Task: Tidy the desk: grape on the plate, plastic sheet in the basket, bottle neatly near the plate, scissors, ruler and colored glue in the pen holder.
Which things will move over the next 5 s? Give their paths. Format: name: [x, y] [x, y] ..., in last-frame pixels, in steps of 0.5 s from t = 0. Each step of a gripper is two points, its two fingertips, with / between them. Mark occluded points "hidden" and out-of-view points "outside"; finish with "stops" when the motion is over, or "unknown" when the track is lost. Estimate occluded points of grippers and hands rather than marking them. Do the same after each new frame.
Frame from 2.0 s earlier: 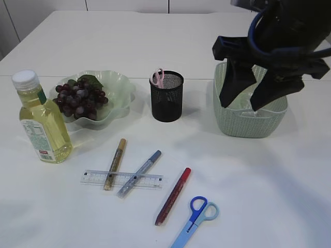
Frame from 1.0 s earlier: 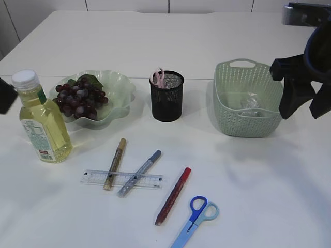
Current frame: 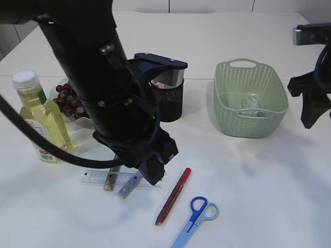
robot's left gripper: [139, 163]/[158, 177] [158, 192]/[178, 207] [168, 204]/[187, 219] [185, 212]/[206, 225] [188, 221]/[210, 232] [194, 232]/[216, 244] [195, 234]/[217, 246] [197, 236]/[218, 247] [194, 231]/[214, 244] [187, 223]/[206, 237] [190, 227]/[209, 240]
robot's right gripper: [306, 123]/outside [290, 143]/[313, 139] [317, 140]/outside [316, 139]/outside [311, 129]/outside [309, 128]/[329, 127] stops

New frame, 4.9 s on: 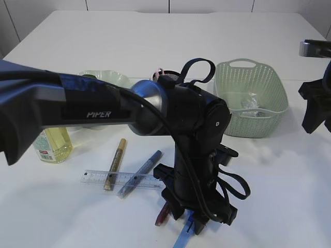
blue scissors: [192, 223] [192, 223] [193, 223] [193, 223] [193, 222] [196, 221] [198, 217] [201, 211] [203, 202] [206, 183] [209, 160]
robot's left gripper: [190, 226]/[208, 240] [192, 226]/[211, 238] [192, 228]/[210, 240] [196, 231]/[208, 240] [198, 233]/[207, 239] [203, 228]/[212, 235] [205, 223]/[215, 229] [206, 218]/[216, 225] [209, 213]/[219, 220] [207, 194]/[217, 200] [218, 159]/[228, 165]
robot's right gripper: [308, 128]/[328, 127] [307, 127]/[327, 126] [303, 113]/[323, 113] [303, 108]/[322, 108] [302, 103]/[322, 103] [301, 103]/[321, 102] [301, 103]/[321, 102] [301, 103]/[321, 102] [301, 103]/[320, 102] [300, 103]/[320, 102] [296, 102]/[315, 102]

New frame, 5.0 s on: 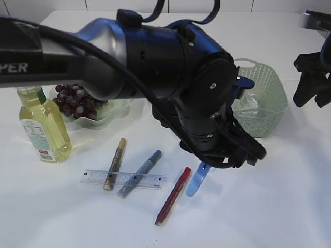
blue scissors: [209, 160] [210, 138] [208, 121] [210, 108] [216, 98] [222, 90] [231, 81] [234, 78] [236, 76] [239, 74] [240, 72]
robot's left gripper: [218, 159]/[228, 165] [221, 139]/[232, 144] [218, 118]/[229, 122] [221, 107]/[232, 110] [225, 97]/[236, 100] [233, 85]/[245, 87] [240, 78]/[252, 80] [245, 74]/[257, 76] [246, 73]/[258, 75] [248, 71]/[260, 73] [250, 69]/[262, 71]
robot's right gripper: [296, 102]/[315, 102] [273, 92]/[290, 96] [250, 75]/[265, 82] [239, 60]/[251, 69] [234, 52]/[245, 62] [233, 50]/[243, 59] [232, 48]/[243, 58] [231, 46]/[242, 57] [232, 47]/[239, 54] [232, 47]/[239, 53] [233, 47]/[237, 51]

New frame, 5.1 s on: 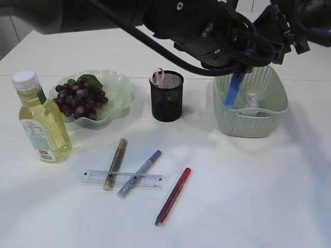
blue scissors: [240, 72] [240, 71] [240, 71] [240, 71] [240, 71] [240, 71] [240, 70] [241, 71] [243, 72] [244, 73] [232, 65]
robot's left gripper: [251, 68]/[263, 70] [251, 68]/[264, 69] [252, 67]/[264, 69] [252, 67]/[264, 69] [252, 67]/[264, 69] [250, 67]/[266, 69] [247, 67]/[270, 70] [240, 64]/[262, 67] [216, 70]/[238, 70] [179, 47]/[199, 45] [157, 27]/[176, 27]
robot's right gripper: [233, 47]/[237, 51] [233, 47]/[237, 51] [234, 48]/[236, 50] [234, 48]/[236, 50] [234, 48]/[236, 50] [234, 47]/[236, 49] [234, 47]/[236, 49] [234, 47]/[236, 49] [235, 50]/[237, 51] [237, 52]/[238, 54] [222, 48]/[223, 48]

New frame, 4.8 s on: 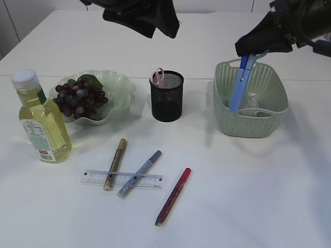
blue scissors: [245, 73] [219, 55] [197, 27] [184, 38] [176, 51] [176, 52] [176, 55] [169, 76] [164, 91] stops
robot's left gripper: [165, 35]/[185, 35] [152, 27]/[171, 28] [137, 28]/[154, 32] [127, 23]/[144, 28] [125, 20]/[141, 26] [125, 21]/[140, 26] [125, 21]/[140, 26] [126, 21]/[141, 26] [125, 14]/[140, 18] outside outside
robot's right gripper: [236, 51]/[237, 52] [209, 34]/[211, 34] [189, 5]/[191, 5] [177, 20]/[179, 19] [168, 39]/[170, 38] [170, 39]/[172, 38] [169, 42]/[172, 41] [167, 47]/[173, 44] [166, 67]/[172, 64] [201, 53]/[209, 52] [195, 33]/[213, 32]

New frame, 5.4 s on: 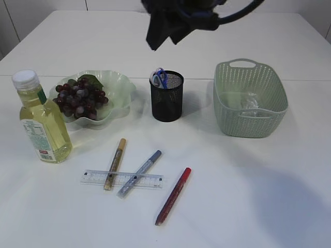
robot's right gripper: [146, 47]/[165, 41] [130, 85]/[146, 72] [124, 112]/[138, 97] [112, 125]/[126, 108] [116, 139]/[128, 122] [118, 167]/[127, 149] [111, 175]/[121, 158] [107, 177]/[117, 160] [106, 176]/[115, 159] [110, 184]/[119, 167] [113, 189]/[121, 172]

